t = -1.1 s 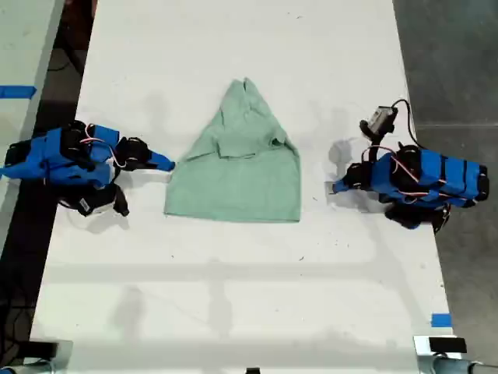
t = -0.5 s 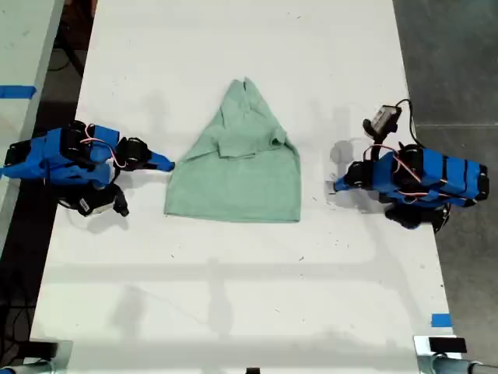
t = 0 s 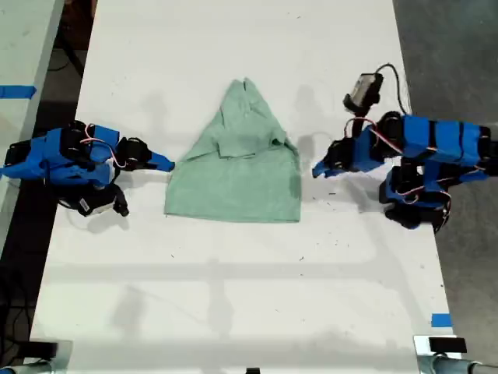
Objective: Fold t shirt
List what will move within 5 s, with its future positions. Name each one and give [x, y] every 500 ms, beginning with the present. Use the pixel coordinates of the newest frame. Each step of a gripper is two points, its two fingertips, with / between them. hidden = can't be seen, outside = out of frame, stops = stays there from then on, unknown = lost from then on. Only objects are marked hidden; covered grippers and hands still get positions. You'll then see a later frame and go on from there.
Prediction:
robot's right gripper: [320, 172]/[327, 173] [303, 182]/[312, 183] [306, 183]/[308, 183] [291, 169]/[293, 169] [252, 183]/[256, 182] [269, 163]/[286, 162] [333, 169]/[334, 169] [335, 186]/[336, 187] stops

